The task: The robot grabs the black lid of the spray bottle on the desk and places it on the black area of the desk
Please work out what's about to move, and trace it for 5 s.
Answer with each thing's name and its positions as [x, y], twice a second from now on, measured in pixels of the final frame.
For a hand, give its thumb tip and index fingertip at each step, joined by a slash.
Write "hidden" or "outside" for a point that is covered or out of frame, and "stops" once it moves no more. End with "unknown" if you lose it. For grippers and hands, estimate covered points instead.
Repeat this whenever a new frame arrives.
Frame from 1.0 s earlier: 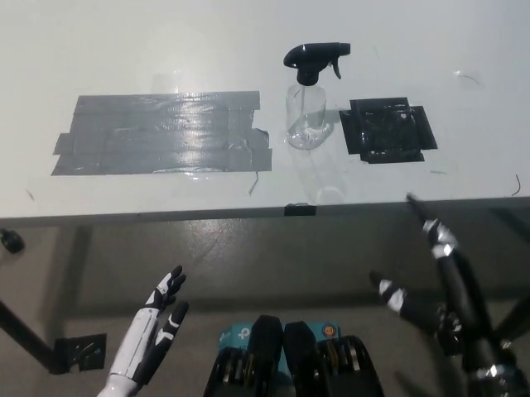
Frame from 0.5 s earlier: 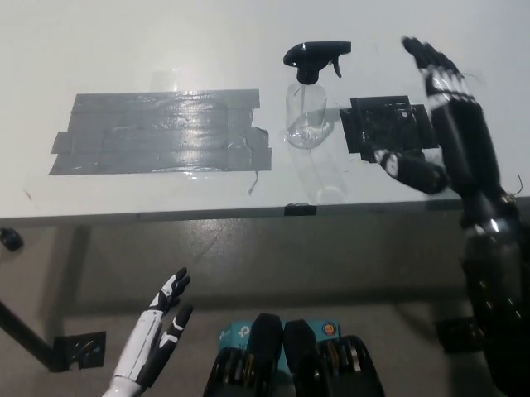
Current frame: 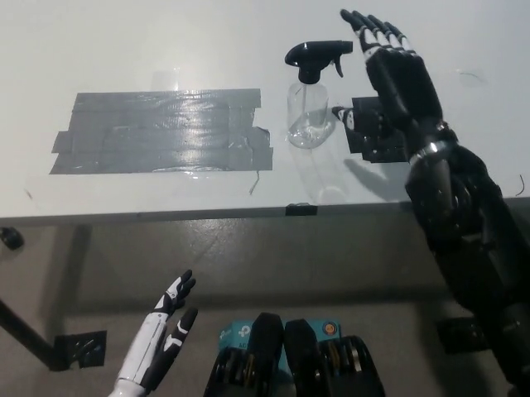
left robot hand: [195, 309]/[190, 271] [195, 310]/[190, 271] [196, 309]/[191, 268] [198, 304]/[192, 263] [199, 299]/[193, 257] [200, 295]/[195, 254] [201, 291]/[196, 250] [201, 289]/[197, 247] [202, 289]/[198, 246] [201, 288]/[198, 245] [206, 282]/[200, 237]
right robot hand: [334, 110]/[343, 12] [325, 102]/[322, 8] [322, 82]/[312, 3] [322, 78]/[309, 0] [325, 78]/[314, 0] [325, 75]/[315, 0] [330, 76]/[318, 0] [335, 80]/[320, 1] [331, 75]/[321, 4] [328, 65]/[325, 22] [330, 54]/[329, 20]

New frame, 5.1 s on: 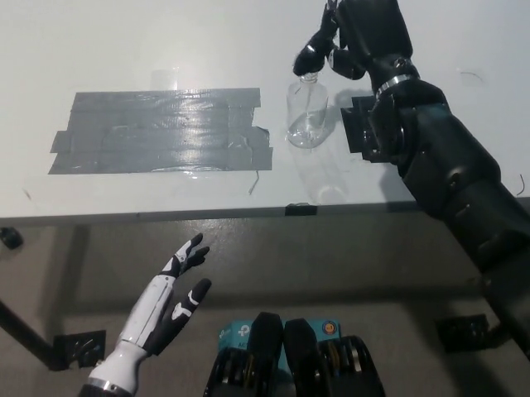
black spray bottle lid with tube: [316, 49] [335, 22] hidden [423, 25] [425, 119] [422, 121] [412, 120] [403, 127] stops
left robot hand: [207, 280]/[201, 235] [208, 280]/[200, 234] [205, 279]/[200, 234] [200, 278]/[195, 233] [197, 275]/[192, 230] [195, 270]/[191, 226] [194, 269]/[190, 225] [192, 267]/[188, 222] [194, 266]/[189, 222] [192, 273]/[188, 233] [190, 296]/[187, 258]
right robot hand: [330, 52]/[330, 17] [346, 30]/[346, 0] outside [423, 26]/[442, 20] [417, 134]/[440, 97] [418, 139]/[439, 84] [413, 110]/[424, 57] [400, 73]/[414, 7] [389, 133]/[408, 30] [365, 252]/[400, 148] [345, 323]/[369, 232]

